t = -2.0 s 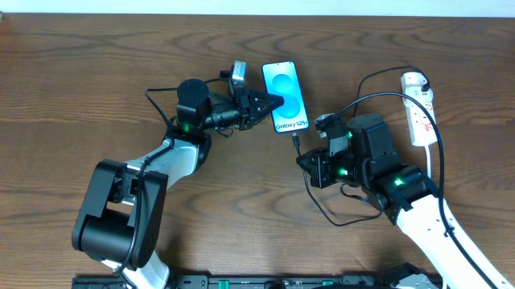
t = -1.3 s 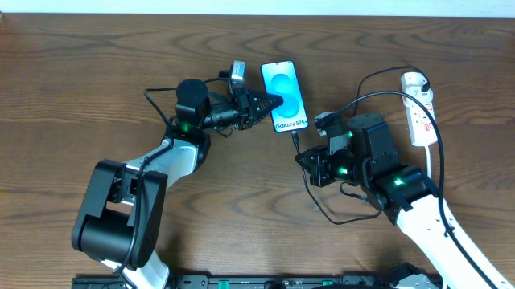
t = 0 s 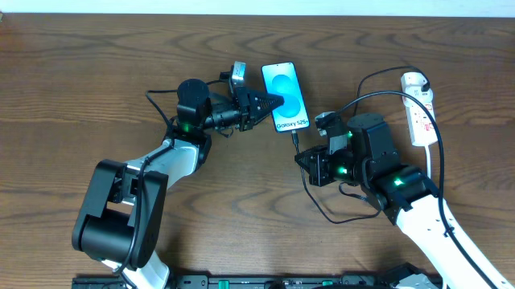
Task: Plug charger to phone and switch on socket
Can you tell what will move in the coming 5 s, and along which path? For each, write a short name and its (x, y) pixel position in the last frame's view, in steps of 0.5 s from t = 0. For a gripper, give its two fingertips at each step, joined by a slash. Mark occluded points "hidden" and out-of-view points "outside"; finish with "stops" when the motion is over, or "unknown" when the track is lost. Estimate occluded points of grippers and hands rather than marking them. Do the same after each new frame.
blue-screen smartphone: (285, 97) (285, 98) (287, 100) (287, 100) (285, 99) (284, 97) (287, 90) (298, 101) (301, 103) (309, 107) (306, 115)
robot's left gripper: (283, 100)/(283, 100) (283, 101)/(283, 100) (284, 104)/(284, 103) (285, 104)/(285, 104) (284, 102)/(284, 102) (284, 103)/(284, 102) (286, 95)/(286, 94) (297, 111)/(298, 111) (300, 108)/(300, 108) (308, 111)/(308, 111) (312, 110)/(313, 110)
robot's right gripper: (297, 158)/(297, 158) (297, 157)/(297, 157) (297, 150)/(298, 150) (299, 144)/(314, 138) (287, 153)/(305, 149) (294, 142)/(294, 142) (295, 132)/(295, 132) (287, 147)/(328, 138) (356, 139)/(409, 134) (360, 137)/(414, 133) (354, 137)/(406, 134)

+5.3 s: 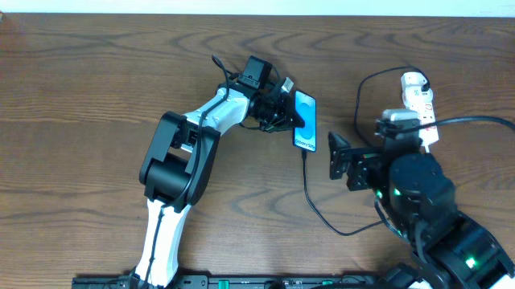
robot's left gripper: (303, 125)/(304, 125) (301, 126)/(303, 125) (299, 127)/(304, 125) (296, 128)/(306, 124) (293, 129)/(313, 121) (282, 132)/(310, 121) (277, 127)/(305, 119) (205, 94)/(239, 84) (157, 136)/(205, 133) (136, 171)/(183, 158) (135, 170)/(182, 157)
robot's right gripper: (332, 134)/(382, 129) (325, 132)/(374, 127) (323, 135)/(371, 130) (322, 137)/(370, 131) (323, 140)/(371, 135) (321, 143)/(368, 138) (312, 144)/(358, 139) (374, 144)/(375, 144) (426, 148)/(426, 148) (457, 105)/(457, 105) (440, 101)/(440, 101)

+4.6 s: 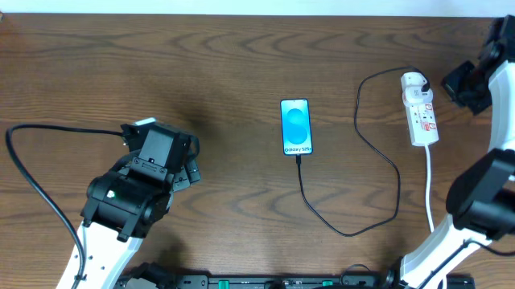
robot's left gripper: (136, 171)/(183, 158) (135, 170)/(182, 157) (136, 170)/(182, 157) (136, 170)/(182, 157) (135, 170)/(182, 157) (135, 170)/(182, 157) (136, 170)/(182, 157) (135, 170)/(182, 157) (95, 184)/(140, 157) (60, 225)/(102, 190) (53, 249)/(93, 216)
robot's right gripper: (457, 99)/(457, 99) (437, 102)/(437, 102) (431, 104)/(431, 104) (430, 104)/(430, 104) (428, 105)/(428, 105) (404, 110)/(404, 110) (468, 103)/(468, 103) outside outside outside outside

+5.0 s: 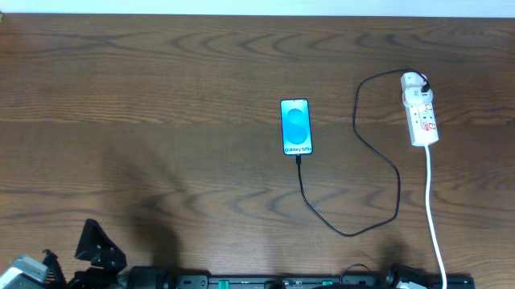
robot's left gripper: (53, 249)/(93, 216) (58, 274)/(97, 238) outside/(92, 257) (49, 283)/(78, 249) (81, 212)/(106, 183) (107, 177)/(139, 158) (116, 176)/(150, 160) (121, 171)/(156, 158) stops
robot's right gripper: outside outside outside outside outside outside outside outside outside outside (491, 164)/outside

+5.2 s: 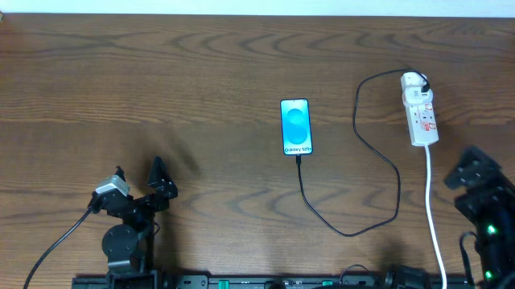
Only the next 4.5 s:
robot's left gripper: (121, 171)/(157, 158) (121, 171)/(157, 159) (121, 171)/(157, 159) (121, 171)/(157, 159) (121, 171)/(157, 159) (121, 171)/(157, 159) (121, 171)/(157, 159) (123, 168)/(165, 161) stops
robot's right gripper: (471, 145)/(506, 182) (441, 146)/(474, 168) (419, 148)/(449, 164) (403, 153)/(441, 163) (382, 163)/(426, 164) stops

